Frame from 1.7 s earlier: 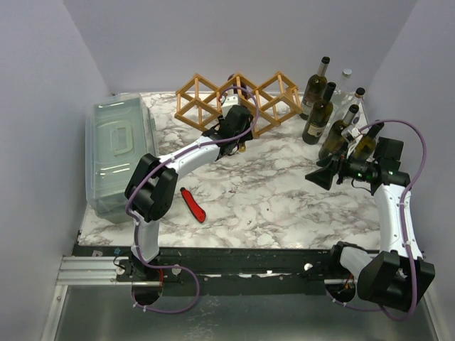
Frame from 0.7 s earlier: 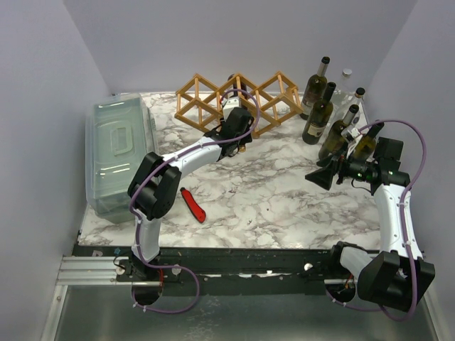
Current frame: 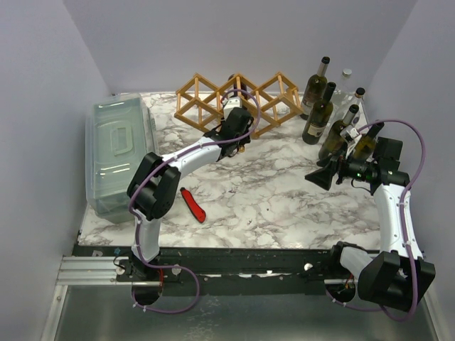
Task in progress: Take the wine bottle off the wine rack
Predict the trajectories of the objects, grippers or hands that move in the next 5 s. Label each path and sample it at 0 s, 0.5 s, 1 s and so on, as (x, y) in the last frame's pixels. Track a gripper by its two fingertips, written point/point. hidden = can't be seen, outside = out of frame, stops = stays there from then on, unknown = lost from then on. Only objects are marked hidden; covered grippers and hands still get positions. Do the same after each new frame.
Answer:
dark red wine bottle with gold top: (238, 111) (237, 116) (236, 121) (235, 125) (235, 129) (234, 132) (233, 134) (231, 137) (229, 141) (226, 145) (224, 149)
wooden lattice wine rack: (238, 105) (237, 109) (235, 113) (234, 115) (234, 117) stops
robot's left gripper: (237, 135)/(245, 134) (232, 140)/(240, 140) (230, 143)/(238, 143) (228, 146)/(237, 146) (227, 148)/(236, 148) (226, 150)/(235, 150) (225, 153)/(233, 153) (222, 157)/(231, 158) (220, 162)/(229, 163) (218, 167)/(226, 168) (214, 170)/(223, 171)

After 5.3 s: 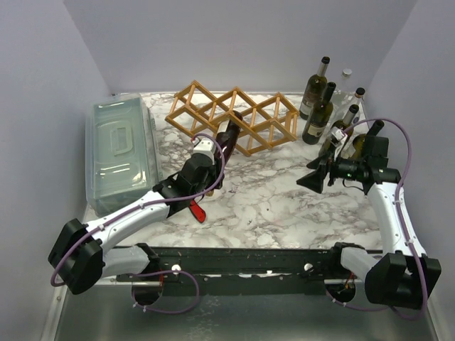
dark red wine bottle with gold top: (223, 151) (221, 154) (219, 157) (218, 158) stops
robot's left gripper: (214, 172)/(223, 173) (213, 174)/(222, 175) (211, 175)/(219, 176) (208, 177)/(216, 178) stops
robot's right gripper: (297, 181)/(306, 166) (267, 183)/(274, 168) (265, 180)/(273, 164) (266, 181)/(274, 166) (266, 182)/(274, 166) (252, 194)/(256, 174) (248, 172)/(238, 145) (238, 166)/(223, 144) (230, 163)/(216, 144) (221, 160)/(209, 144) (218, 156)/(208, 143)

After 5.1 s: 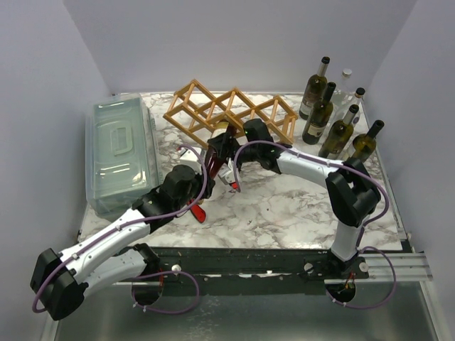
dark red wine bottle with gold top: (215, 159) (210, 166) (205, 173) (208, 185) (217, 196) (226, 207) (233, 210) (239, 208) (245, 202) (252, 188) (255, 183)
robot's left gripper: (206, 179)/(214, 181) (202, 184)/(211, 186) (196, 192)/(205, 194) (198, 203)/(206, 205) (205, 212)/(213, 213) (212, 203)/(218, 204) (225, 191)/(225, 191) (198, 159)/(218, 162) (192, 166)/(210, 177) (208, 168)/(224, 188) (229, 161)/(244, 180)
robot's right gripper: (216, 156)/(207, 144) (213, 161)/(204, 148) (208, 170)/(198, 157) (213, 184)/(203, 169) (225, 204)/(214, 187) (236, 218)/(228, 198) (238, 221)/(232, 201) (243, 221)/(237, 200) (250, 216)/(247, 195) (252, 203)/(254, 183) (253, 200)/(256, 181)

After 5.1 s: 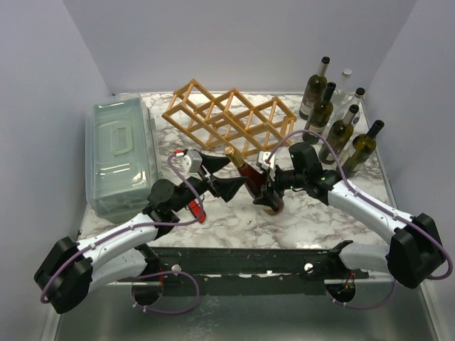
dark red wine bottle with gold top: (256, 183) (258, 182) (259, 184) (260, 183) (262, 178) (284, 166) (310, 150) (314, 145) stops
robot's left gripper: (233, 158)/(247, 176) (244, 153)/(250, 161) (252, 151)/(255, 155) (259, 154)/(262, 158) (269, 147)/(272, 151) (301, 136)/(304, 142) (325, 120)/(330, 126) (329, 115)/(334, 120) (329, 96)/(341, 109) (313, 83)/(335, 104) (254, 103)/(276, 121)
robot's right gripper: (253, 200)/(256, 181) (253, 199)/(256, 181) (255, 199)/(258, 181) (256, 187)/(263, 165) (281, 169)/(295, 147) (345, 119)/(373, 128) (362, 115)/(388, 131) (363, 116)/(389, 133) (360, 118)/(385, 135) (358, 118)/(385, 133) (348, 119)/(378, 125)

